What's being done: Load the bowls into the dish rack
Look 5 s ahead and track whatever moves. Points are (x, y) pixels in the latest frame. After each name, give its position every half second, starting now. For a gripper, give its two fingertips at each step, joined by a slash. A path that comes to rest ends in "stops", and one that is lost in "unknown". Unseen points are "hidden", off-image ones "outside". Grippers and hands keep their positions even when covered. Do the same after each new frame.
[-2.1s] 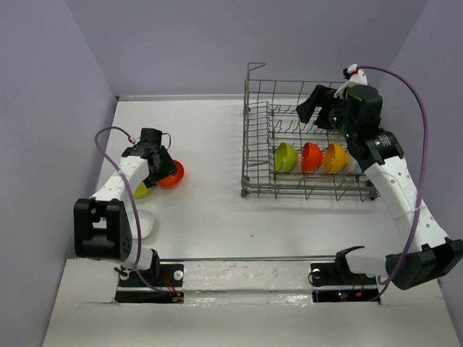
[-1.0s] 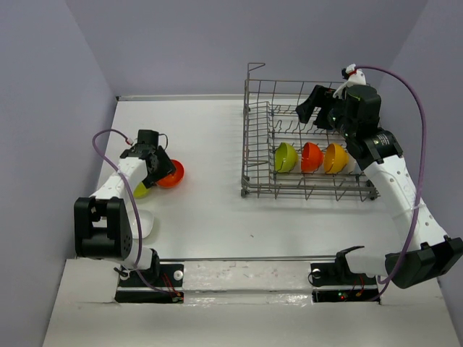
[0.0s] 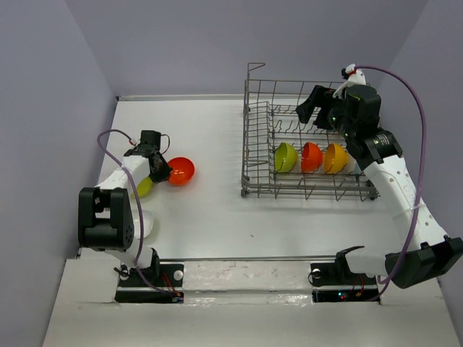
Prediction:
red-orange bowl: (180, 171) (173, 140) (185, 112) (205, 120) (208, 122) (211, 123) (211, 123) (221, 111) (274, 83) (328, 72) (326, 88)
robot's left gripper: (167, 178)/(167, 178) (159, 149)/(159, 149) (173, 119)/(173, 119) (189, 123)/(189, 123) (195, 125)/(195, 125) (196, 125)/(196, 125) (196, 125)/(196, 125) (185, 124)/(209, 120) (161, 111)/(189, 107) (156, 128)/(183, 125) (158, 133)/(186, 130)
robot's right gripper: (296, 108)/(317, 111) (291, 102)/(310, 104) (230, 101)/(251, 99) (215, 122)/(237, 118) (225, 118)/(243, 115) (225, 116)/(241, 113) (228, 115)/(230, 114) (235, 110)/(235, 110) (326, 66)/(326, 66) (329, 72)/(329, 72) (336, 81)/(336, 81)

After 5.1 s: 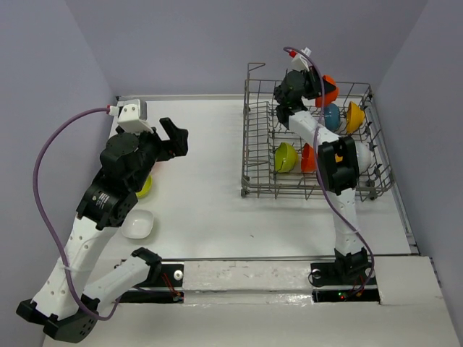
red-orange bowl: (326, 91) (322, 97) (317, 103) (315, 105) (315, 106) (314, 107) (314, 107) (313, 108) (311, 110) (309, 113) (308, 115)
robot's right gripper: (334, 85)/(334, 85) (331, 92)/(331, 92) (323, 95)/(323, 95) (321, 97)/(321, 97) (320, 99)/(320, 99) (320, 99)/(320, 99) (318, 99)/(318, 99) (315, 102)/(317, 100) (313, 103)/(318, 100) (311, 105)/(317, 101) (310, 107)/(316, 102)

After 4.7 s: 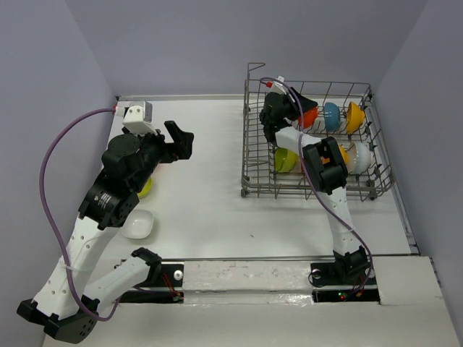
robot's left gripper: (165, 135)/(192, 134) (165, 135)/(192, 134) (165, 135)/(192, 134) (166, 135)/(193, 134) (166, 135)/(193, 134) (166, 135)/(193, 134) (167, 135)/(193, 133) (165, 136)/(192, 132) (127, 156)/(149, 142) (112, 171)/(130, 153) (114, 174)/(131, 159)
robot's right gripper: (311, 106)/(316, 101) (310, 107)/(316, 103) (309, 107)/(318, 102) (309, 107)/(320, 101) (306, 108)/(318, 102) (302, 111)/(315, 106) (297, 105)/(314, 100) (314, 69)/(342, 72) (330, 113)/(356, 120) (310, 138)/(334, 141) (306, 143)/(330, 146)

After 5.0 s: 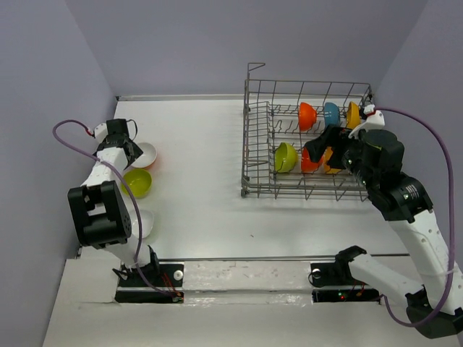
orange bowl with white interior: (143, 155) (143, 155) (143, 155) (141, 152) (151, 147) (170, 152) (183, 161) (188, 169) (194, 176) (196, 179) (196, 179)
robot's left gripper: (116, 172)/(132, 158) (119, 165)/(129, 158) (122, 162)/(129, 156) (125, 158)/(127, 156) (129, 152)/(129, 152) (161, 148)/(162, 148) (178, 166)/(179, 166) (182, 178)/(182, 178) (173, 178)/(184, 175) (115, 141)/(128, 132) (115, 132)/(128, 122)
robot's right gripper: (306, 143)/(330, 146) (305, 144)/(329, 146) (304, 144)/(327, 147) (303, 145)/(327, 147) (301, 146)/(324, 148) (298, 147)/(321, 149) (290, 150)/(311, 150) (253, 134)/(274, 130) (220, 143)/(242, 135) (196, 159)/(217, 148) (188, 186)/(201, 176)

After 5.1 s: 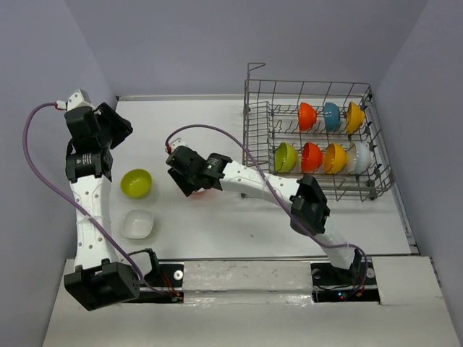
orange bowl with white interior: (196, 179) hidden hidden hidden hidden (251, 77) (286, 77) (271, 86) (265, 96) (262, 101) (258, 110)
robot's left gripper: (116, 132)/(128, 122) (117, 132)/(130, 123) (118, 132)/(131, 123) (119, 133)/(131, 123) (119, 132)/(131, 123) (123, 131)/(135, 122) (128, 130)/(140, 122) (130, 130)/(142, 122) (133, 129)/(145, 122) (140, 129)/(152, 122) (173, 127)/(186, 122)
robot's right gripper: (187, 187)/(199, 177) (184, 190)/(194, 182) (185, 190)/(192, 184) (185, 190)/(191, 184) (186, 184)/(186, 184) (251, 71)/(251, 71) (285, 77)/(285, 77) (276, 74)/(276, 74) (269, 84)/(269, 84) (265, 89)/(265, 89) (258, 102)/(258, 102)

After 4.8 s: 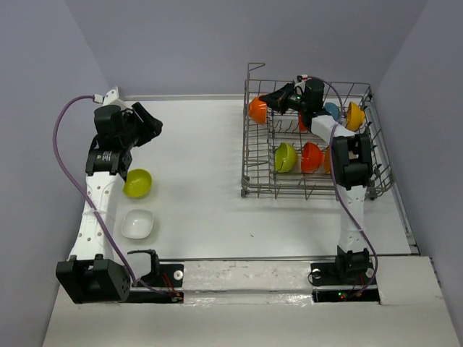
orange bowl with white interior: (258, 110) (258, 111) (258, 111) (259, 112) (260, 113) (263, 114) (263, 117) stops
robot's left gripper: (150, 129)/(162, 123) (202, 123)/(216, 120) (234, 133)/(248, 132) (246, 139)/(252, 138) (249, 138)/(249, 138) (248, 138)/(248, 138) (248, 138)/(248, 138) (249, 138)/(249, 138) (248, 138)/(249, 138) (233, 126)/(254, 124) (120, 155)/(138, 140)
robot's right gripper: (259, 100)/(259, 100) (258, 102)/(258, 102) (258, 102)/(258, 102) (259, 102)/(259, 102) (260, 104)/(260, 104) (266, 104)/(267, 105) (271, 106)/(272, 109) (274, 99)/(276, 103) (277, 93)/(281, 98) (295, 68)/(303, 73) (306, 91)/(316, 95)

